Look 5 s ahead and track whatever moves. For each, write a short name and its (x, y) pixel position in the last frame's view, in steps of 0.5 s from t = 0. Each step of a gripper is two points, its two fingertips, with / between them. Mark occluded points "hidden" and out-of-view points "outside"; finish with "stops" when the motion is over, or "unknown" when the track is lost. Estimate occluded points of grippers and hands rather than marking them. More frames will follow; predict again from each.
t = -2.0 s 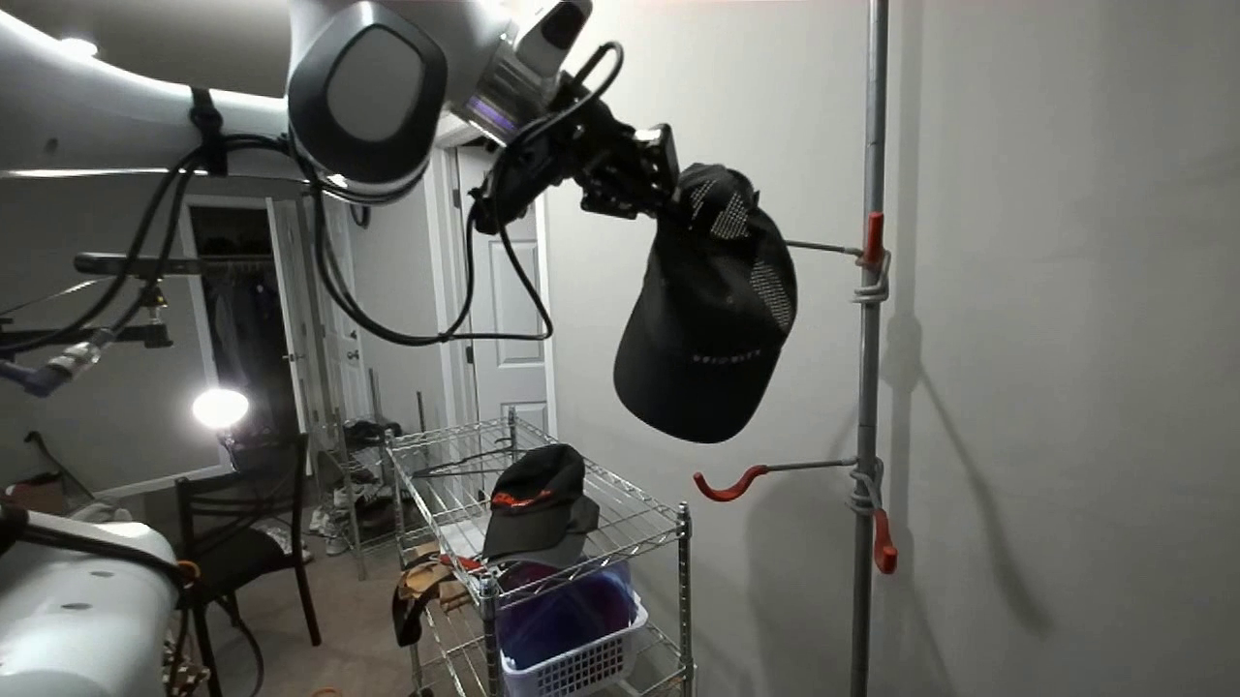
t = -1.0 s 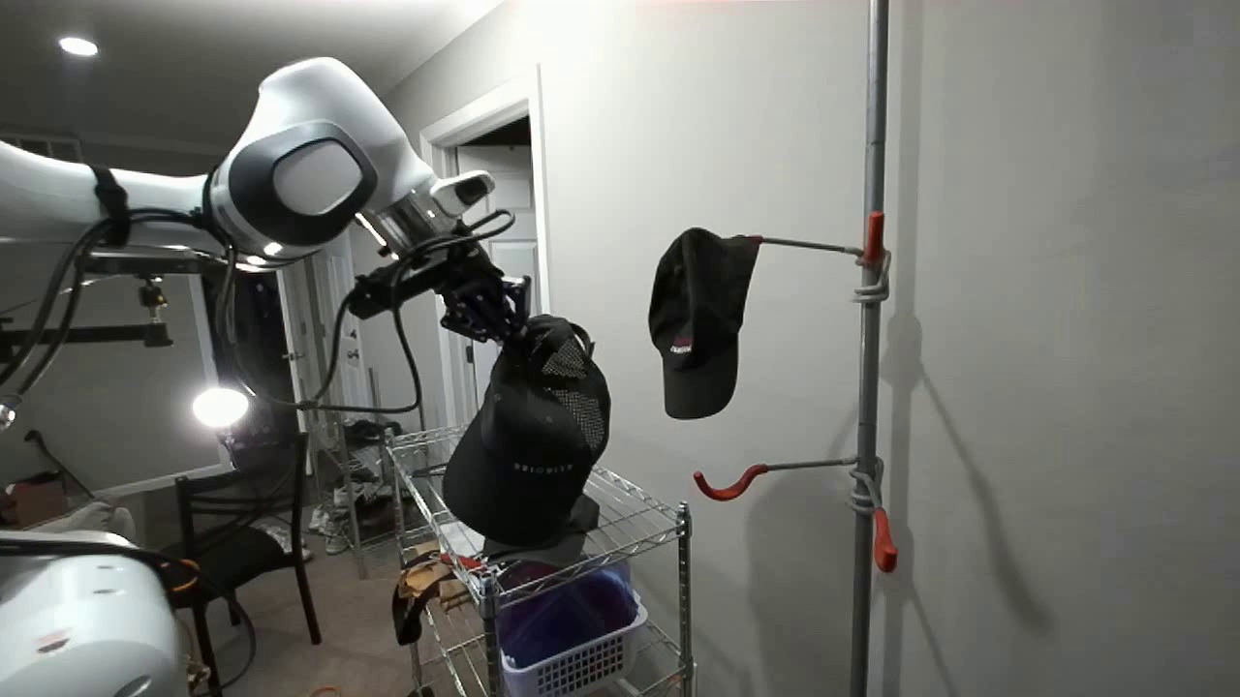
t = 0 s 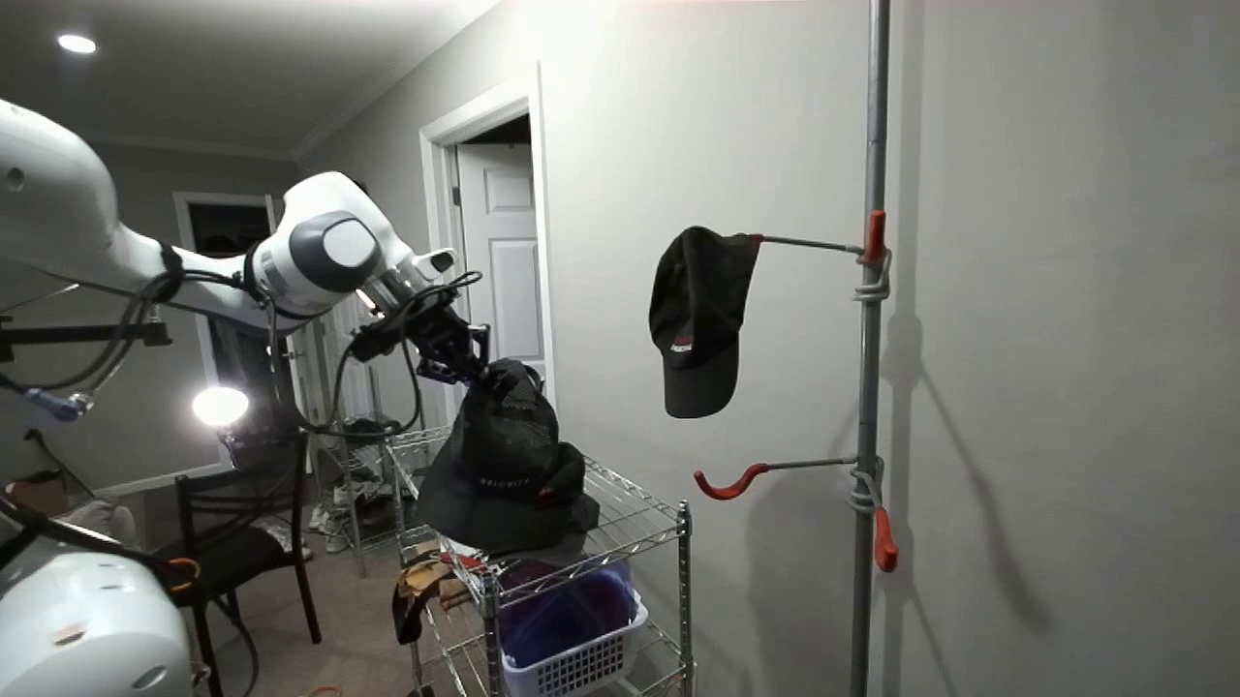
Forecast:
black mesh cap with white lettering: (492, 461) (537, 488) (541, 498) (538, 495) (535, 492) (534, 494) (525, 501) stops
gripper: (490, 393)/(488, 395) (534, 428)/(532, 429) (528, 441)/(526, 442) (519, 441)/(517, 442) (528, 437)/(512, 449) (537, 411)/(503, 433) (525, 395)/(486, 419) (558, 374)/(519, 398) (587, 332)/(550, 354) (619, 323)/(581, 341) (661, 319)/(619, 336)

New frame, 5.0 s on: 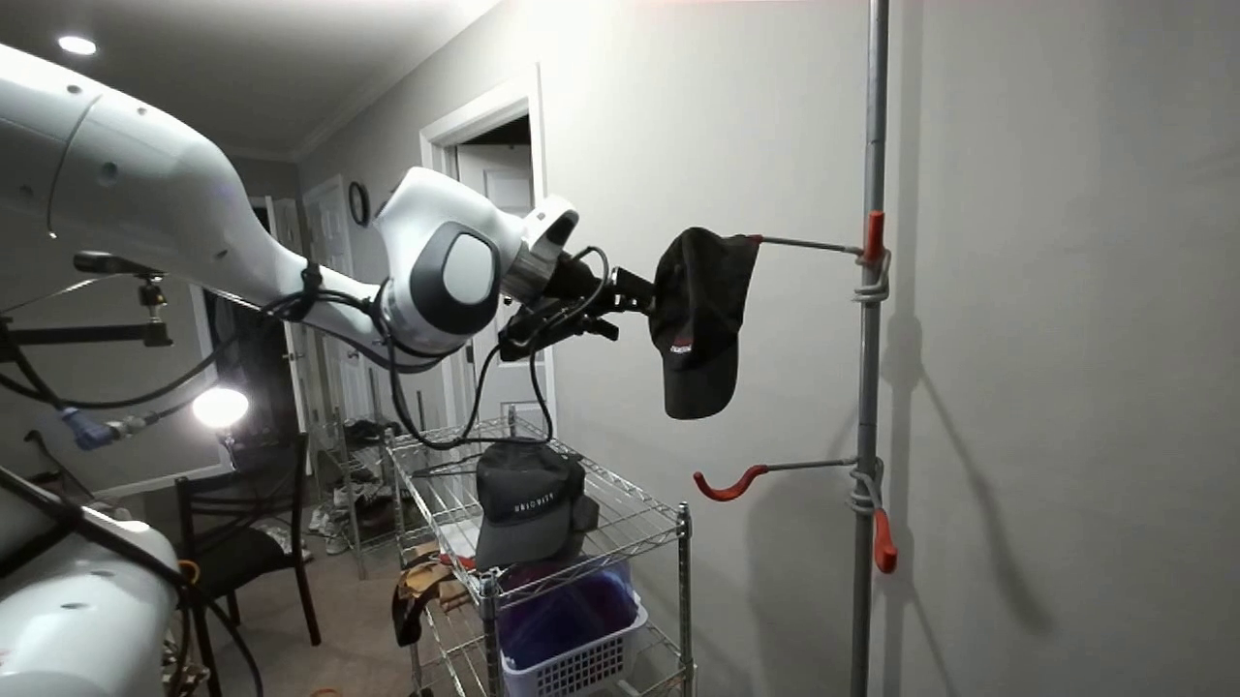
black cap with small red and white logo: (699, 319) (699, 319) (699, 319) (699, 319) (698, 319) (696, 320) (701, 323) (692, 322) (638, 302) (587, 295) (563, 342)
gripper: (661, 319)/(619, 336) (678, 320)/(632, 338) (689, 297)/(641, 323) (698, 283)/(649, 314) (706, 287)/(669, 311) (706, 299)/(693, 307) (707, 306)/(705, 307) (690, 291)/(689, 292) (632, 262)/(631, 263) (581, 261)/(580, 262) (561, 307)/(559, 307)

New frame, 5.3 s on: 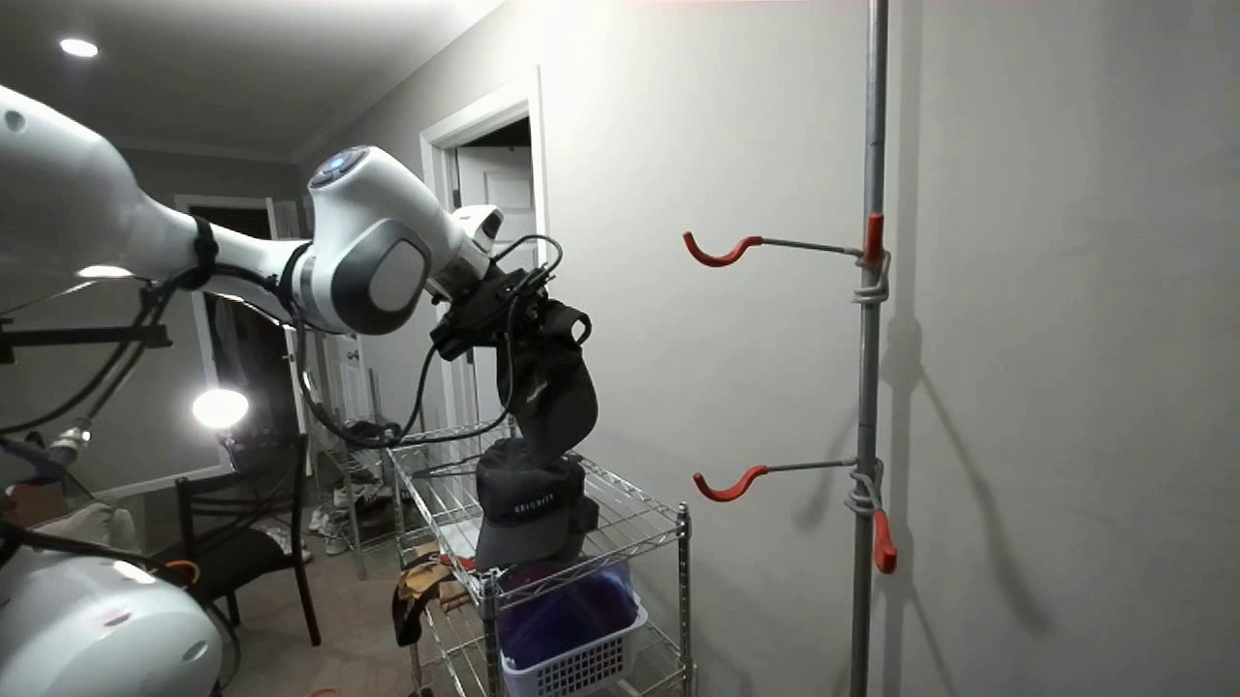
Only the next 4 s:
black cap with small red and white logo: (546, 374) (505, 418) (497, 438) (505, 439) (522, 444) (537, 460) stops
gripper: (542, 345)/(541, 346) (502, 388)/(501, 389) (496, 415)/(494, 416) (504, 411)/(503, 412) (534, 413)/(533, 414) (567, 444)/(556, 447) (577, 440)/(544, 447) (580, 409)/(536, 422) (581, 407)/(533, 424)

